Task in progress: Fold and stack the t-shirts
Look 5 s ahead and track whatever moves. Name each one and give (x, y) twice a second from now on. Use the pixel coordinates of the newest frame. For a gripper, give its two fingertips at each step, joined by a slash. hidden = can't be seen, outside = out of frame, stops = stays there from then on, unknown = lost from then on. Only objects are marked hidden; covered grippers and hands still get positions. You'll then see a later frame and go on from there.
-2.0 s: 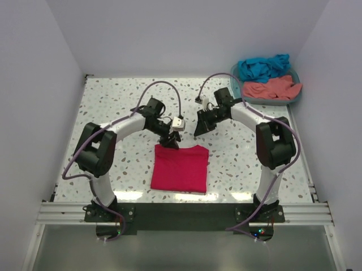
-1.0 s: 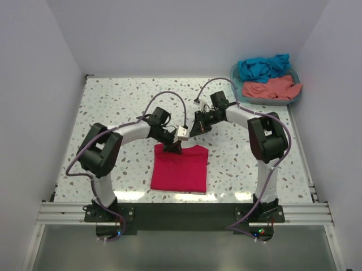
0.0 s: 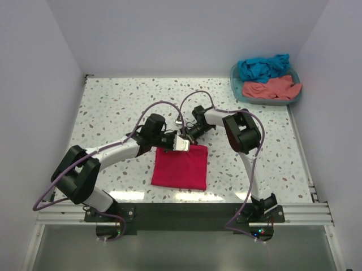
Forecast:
folded red t-shirt: (180, 167) (181, 163) (182, 164) (183, 164) (183, 164) (183, 164) (183, 164) (183, 164) (182, 156) (182, 151) (180, 149)
robot's left gripper: (185, 145)/(185, 145) (185, 136)/(185, 136) (182, 131)/(182, 140) (172, 132)/(173, 143) (168, 125)/(169, 134) (168, 135)/(169, 140) (168, 138)/(169, 141) (167, 140)/(167, 140) (159, 133)/(159, 133) (159, 130)/(160, 131) (156, 113)/(168, 120)
robot's right gripper: (179, 155)/(179, 155) (180, 156)/(180, 156) (183, 157)/(183, 157) (187, 143)/(188, 142) (206, 133)/(211, 127) (201, 145)/(206, 142) (203, 148)/(205, 147) (206, 146)/(206, 146) (210, 140)/(210, 140) (207, 134)/(210, 132) (210, 125)/(223, 119)

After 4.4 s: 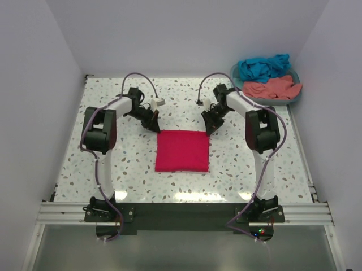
folded red t-shirt: (183, 151) (180, 149) (180, 149) (159, 134) (111, 106) (105, 104) (105, 104) (105, 104) (105, 102) (108, 96) (109, 91)
robot's left gripper: (160, 132)/(160, 132) (151, 112)/(162, 119) (171, 145)/(185, 151) (150, 131)/(164, 133) (100, 105)/(115, 106) (93, 99)/(109, 103) (89, 83)/(107, 90) (98, 118)/(114, 122) (97, 121)/(113, 124) (98, 111)/(113, 114) (99, 106)/(114, 108)
robot's right gripper: (207, 135)/(208, 135) (208, 126)/(220, 120) (220, 137)/(234, 132) (226, 135)/(240, 130) (225, 130)/(239, 125) stops

